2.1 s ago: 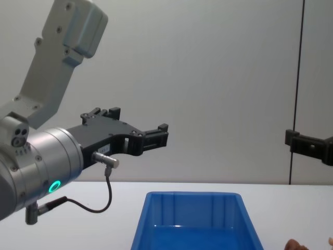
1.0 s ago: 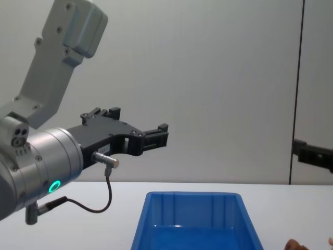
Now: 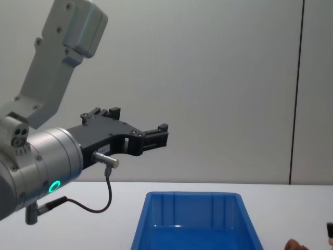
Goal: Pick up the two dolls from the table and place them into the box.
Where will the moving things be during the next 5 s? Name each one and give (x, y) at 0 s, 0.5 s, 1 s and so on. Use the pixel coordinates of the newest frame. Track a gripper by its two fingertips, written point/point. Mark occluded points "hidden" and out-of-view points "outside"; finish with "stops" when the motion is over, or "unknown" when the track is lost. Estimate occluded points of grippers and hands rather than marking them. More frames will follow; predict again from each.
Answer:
pink toy pig: (332, 245) (332, 245) (332, 245) (332, 242) (329, 223) (311, 179) (263, 178) (237, 214) (249, 242) (251, 248) (251, 248)
right gripper: (331, 230)/(332, 219) outside outside outside outside (305, 195)/(325, 187) (254, 186)/(278, 178) (223, 200)/(251, 189) (223, 204)/(263, 188) (255, 213)/(298, 197) (278, 236)/(321, 221)

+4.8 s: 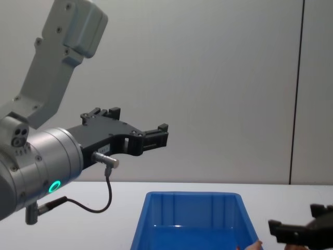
pink toy pig: (251, 248) (251, 248) (251, 248) (251, 248) (251, 248) (251, 248) (251, 248) (235, 248) stops
brown toy animal: (296, 247) (296, 247) (296, 247) (294, 246) (289, 218) (268, 171) (234, 168) (208, 241) stops
left gripper: (115, 113)/(163, 129) (115, 113)/(163, 129) (115, 113)/(163, 129) (115, 113)/(163, 129) (115, 113)/(163, 129) (115, 113)/(163, 129) (115, 113)/(163, 129) (115, 113)/(163, 129) (115, 113)/(163, 129) (112, 116)/(161, 133) (83, 156)/(130, 176)
right gripper: (273, 227)/(316, 210) (286, 249)/(329, 238) (285, 249)/(325, 249) (288, 249)/(310, 245) (283, 218)/(303, 211) (260, 167)/(284, 160) (225, 158)/(247, 151) (212, 172)/(248, 159) (243, 169)/(282, 156) (265, 173)/(303, 160) (272, 175)/(310, 161)

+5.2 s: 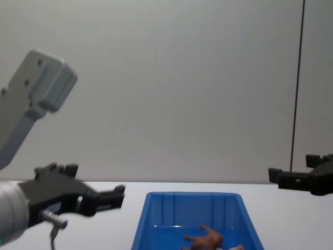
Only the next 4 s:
round blue toy: hidden hidden hidden hidden hidden (97, 233) (131, 218) (168, 236) (164, 236)
left gripper: (73, 169)/(120, 190) (60, 216)/(105, 237) outside outside outside (83, 237)/(99, 244) (117, 198)/(133, 209) (164, 161)/(190, 179) (180, 143)/(219, 169)

